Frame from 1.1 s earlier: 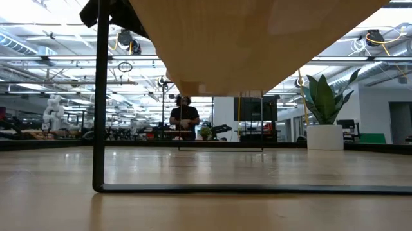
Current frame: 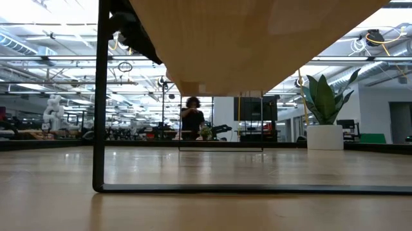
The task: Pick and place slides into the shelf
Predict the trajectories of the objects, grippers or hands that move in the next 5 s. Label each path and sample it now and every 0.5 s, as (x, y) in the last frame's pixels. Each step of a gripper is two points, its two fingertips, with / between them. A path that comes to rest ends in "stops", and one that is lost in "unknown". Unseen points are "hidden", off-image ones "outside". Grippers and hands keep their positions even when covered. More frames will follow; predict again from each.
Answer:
robot's left gripper: (162, 63)/(159, 65) (166, 64)/(163, 66) (167, 70)/(164, 72) (167, 70)/(165, 73) (150, 55)/(150, 58) outside outside (89, 16)/(88, 7) (82, 41)/(82, 32) (98, 58)/(98, 51) (91, 65)/(91, 59)
robot's right gripper: outside outside outside outside outside outside outside outside outside/(339, 10) (322, 36)/(321, 44) (320, 46)/(318, 54)

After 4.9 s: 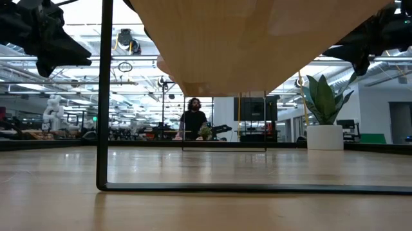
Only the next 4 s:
robot's left gripper: (92, 64)/(92, 58) (87, 70)/(87, 65) (83, 76)/(83, 72) (83, 87)/(82, 85) (84, 89)/(83, 87) (81, 93)/(78, 90) stops
robot's right gripper: (319, 47)/(318, 55) (312, 74)/(311, 81) (313, 81)/(313, 87) (315, 84)/(314, 88) (310, 88)/(308, 91) (308, 80)/(306, 85) (307, 59)/(305, 65) (305, 73)/(303, 78) (305, 74)/(303, 79)

